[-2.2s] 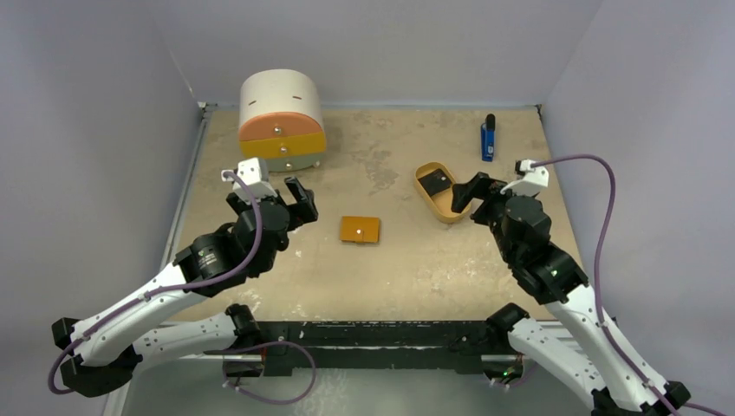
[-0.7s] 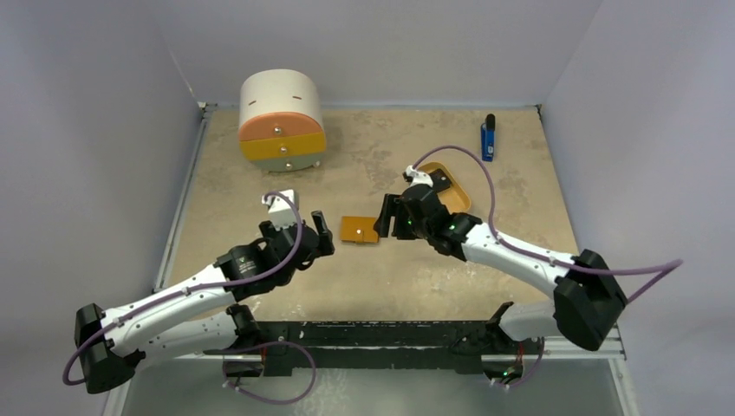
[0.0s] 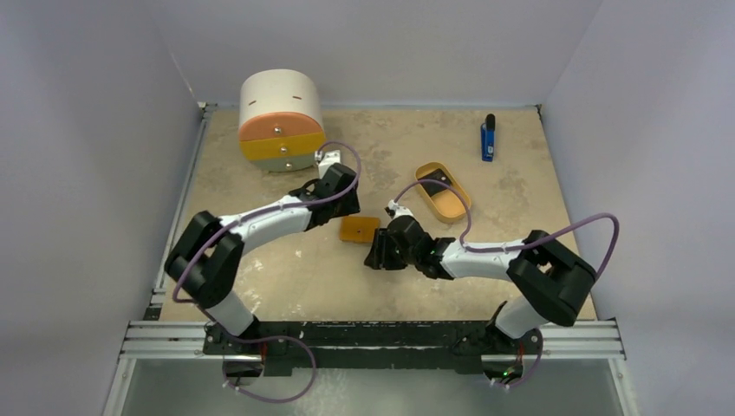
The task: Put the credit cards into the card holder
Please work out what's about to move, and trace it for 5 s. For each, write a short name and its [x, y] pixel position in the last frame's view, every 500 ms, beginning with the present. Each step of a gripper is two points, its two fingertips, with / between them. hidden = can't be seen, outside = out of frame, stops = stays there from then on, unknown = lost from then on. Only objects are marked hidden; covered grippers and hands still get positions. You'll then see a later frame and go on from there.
orange card holder: [359, 230] [363, 233] [368, 239] [383, 249] stops
robot's left gripper: [339, 207]/[354, 204] [347, 214]/[354, 213] [352, 230]/[356, 229] [364, 254]/[368, 253] [363, 258]/[366, 257] [356, 252]/[360, 252] [370, 233]/[371, 233] [370, 240]/[371, 240] stops
robot's right gripper: [366, 262]/[378, 261] [365, 256]/[375, 258] [377, 254]/[386, 257] [387, 245]/[396, 248] [382, 240]/[393, 242] [387, 249]/[401, 249] [380, 242]/[391, 241] [377, 242]/[388, 241] [378, 243]/[388, 242] [384, 242]/[384, 242] [389, 246]/[389, 246]

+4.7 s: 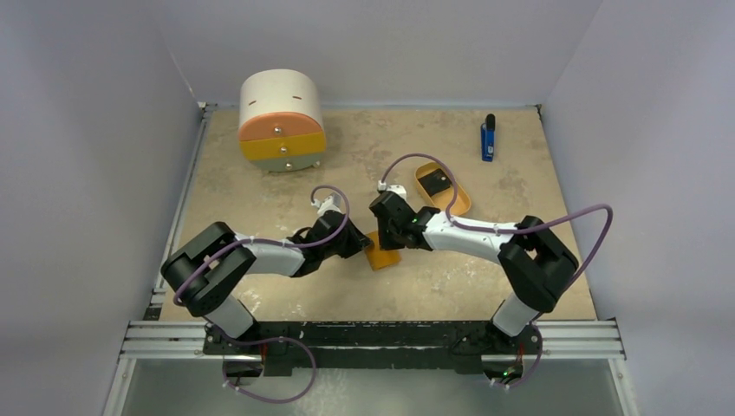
robot's left gripper: [370, 241]/[371, 241] [372, 241]/[373, 241] [375, 241]/[375, 241] [360, 244]/[376, 237] [344, 247]/[364, 238] [322, 250]/[343, 242] [341, 245]/[361, 237] [342, 249]/[360, 242] [352, 250]/[365, 245] stops
robot's right gripper: [385, 243]/[385, 243] [393, 246]/[393, 246] [405, 249]/[405, 249] [404, 244]/[404, 244] [382, 241]/[382, 241] [379, 243]/[379, 243] [377, 241]/[377, 241] [389, 245]/[389, 245] [410, 267]/[419, 269] [376, 257]/[404, 256] [370, 259]/[394, 257]

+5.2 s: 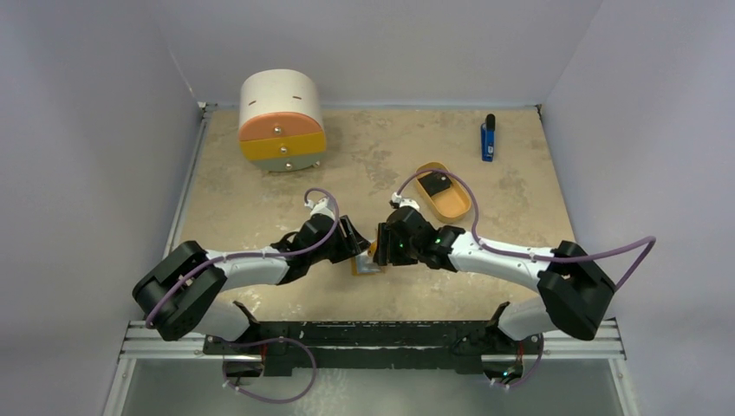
orange card holder: [369, 255] [377, 253] [382, 253] [385, 254] [385, 253] [386, 253] [386, 253] [389, 253] stops
robot's right gripper: [375, 259]/[392, 258] [394, 263]/[394, 263] [398, 266]/[398, 266] [398, 267]/[398, 267] [398, 268]/[398, 268] [399, 268]/[399, 268] [396, 259]/[407, 266] [407, 262]/[422, 268] [414, 257]/[414, 257] stops

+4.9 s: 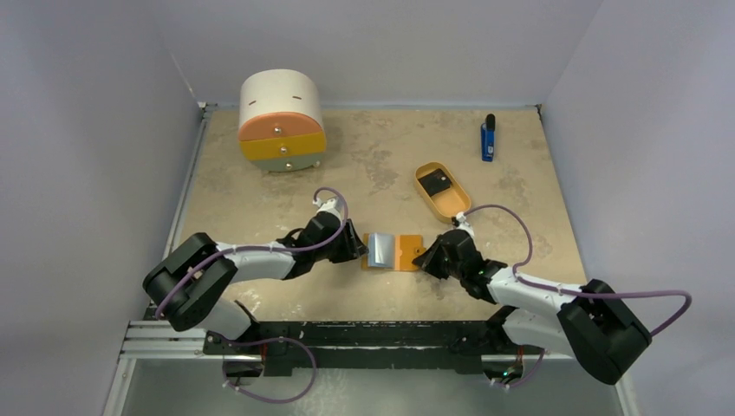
robot's left gripper: [357, 252]/[367, 250] [364, 249]/[367, 248] [371, 248]/[374, 248] [372, 255]/[372, 255] stops
robot's right gripper: [415, 262]/[415, 262] [414, 261]/[414, 261] [414, 260]/[414, 260] [415, 260]/[420, 262] [423, 252]/[438, 257] [390, 247]/[409, 245] [381, 255]/[410, 250] [384, 255]/[409, 251] [383, 256]/[409, 252] [393, 254]/[403, 253] [402, 256]/[403, 256]

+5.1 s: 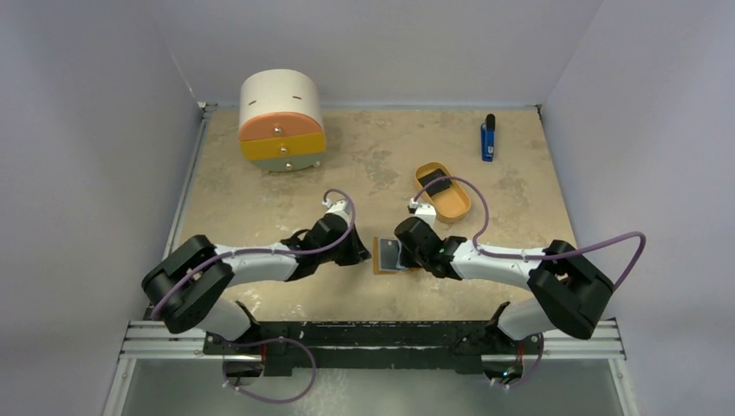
robot's left gripper: [369, 255]/[370, 255] [387, 249]/[388, 249] [390, 256]/[390, 256] [392, 253]/[393, 253] [393, 252]/[393, 252] [392, 252]/[393, 252] [373, 253]/[379, 252] [382, 248]/[386, 248] [382, 256]/[383, 256] [373, 255]/[374, 255] [372, 255]/[373, 255]
robot's right gripper: [402, 256]/[403, 256] [402, 256]/[403, 256] [403, 262]/[408, 262] [405, 257]/[429, 257] [406, 260]/[433, 258] [413, 266]/[432, 265] [408, 266]/[428, 264] [406, 264]/[426, 263] [405, 264]/[428, 263] [406, 257]/[429, 256] [390, 248]/[403, 249]

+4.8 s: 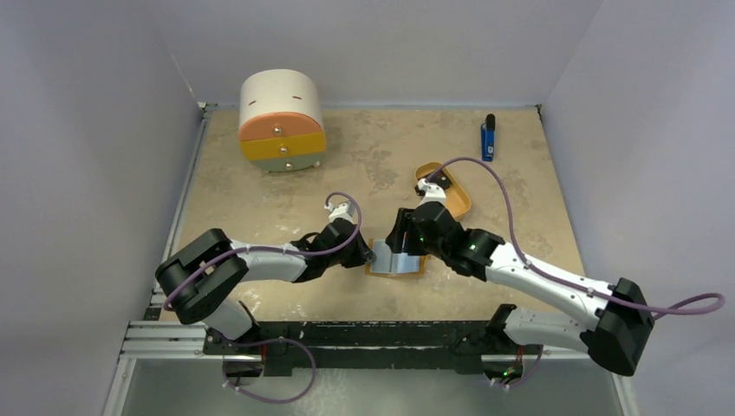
robot's right gripper: [388, 240]/[405, 240] [402, 259]/[414, 260] [394, 253]/[405, 253] [392, 249]/[406, 250] [402, 237]/[417, 239] [441, 176]/[454, 191] [437, 177]/[447, 195] [435, 180]/[443, 196] [435, 183]/[441, 195] stops

